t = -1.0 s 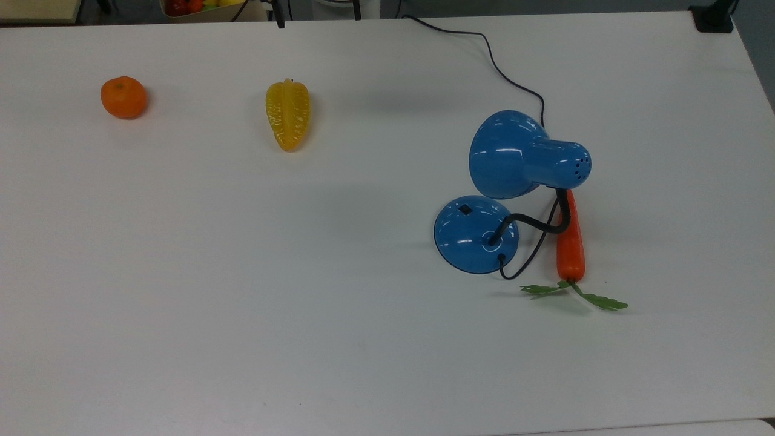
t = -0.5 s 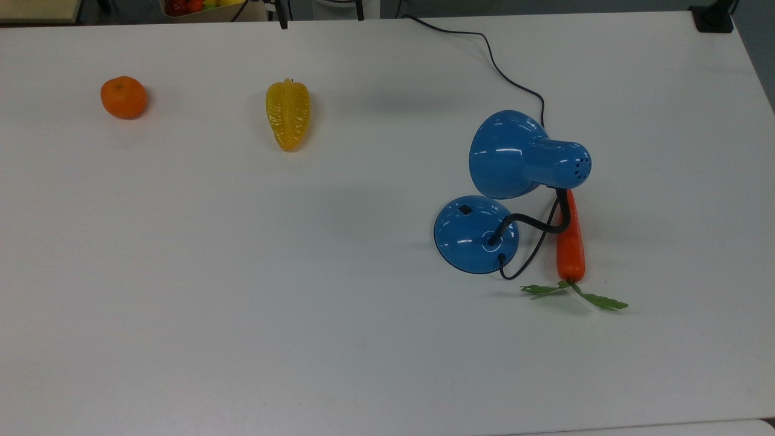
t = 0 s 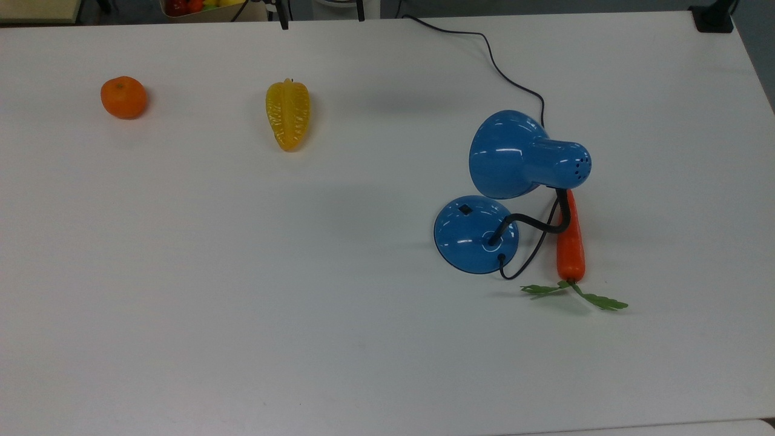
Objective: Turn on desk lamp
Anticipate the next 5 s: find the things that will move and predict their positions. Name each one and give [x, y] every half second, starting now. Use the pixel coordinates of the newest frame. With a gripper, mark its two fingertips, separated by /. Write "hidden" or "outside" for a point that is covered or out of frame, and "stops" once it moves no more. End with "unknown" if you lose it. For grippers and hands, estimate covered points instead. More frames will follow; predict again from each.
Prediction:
gripper: [290, 25]/[357, 18] [312, 33]/[341, 30] [333, 40]/[333, 40] [350, 48]/[351, 48] [370, 64]/[370, 64] [395, 111]/[396, 111] [410, 149]/[411, 148] [436, 173]/[436, 173] [449, 185]/[450, 184] [462, 195]/[463, 195] [467, 205]/[467, 205]

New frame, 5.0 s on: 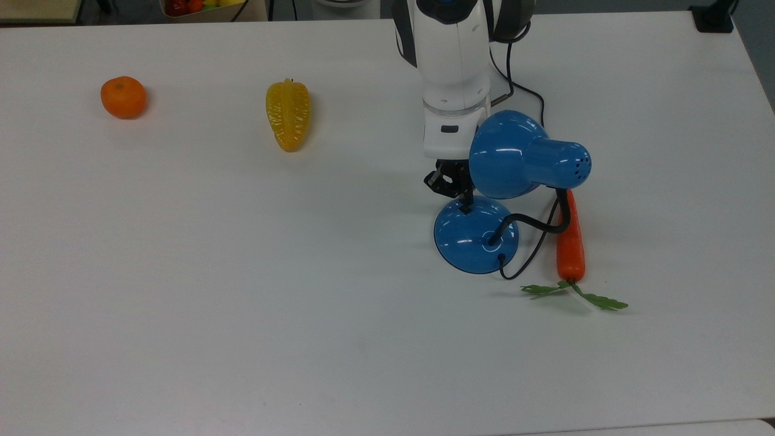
gripper: [467, 205]/[467, 204] [468, 208]/[468, 208] [469, 215]/[470, 214] [469, 215]/[470, 214] [469, 216]/[470, 215] [469, 216]/[470, 215] [465, 209]/[465, 208] [440, 180]/[441, 180] [391, 121]/[400, 116] [333, 61]/[381, 44] [304, 8]/outside

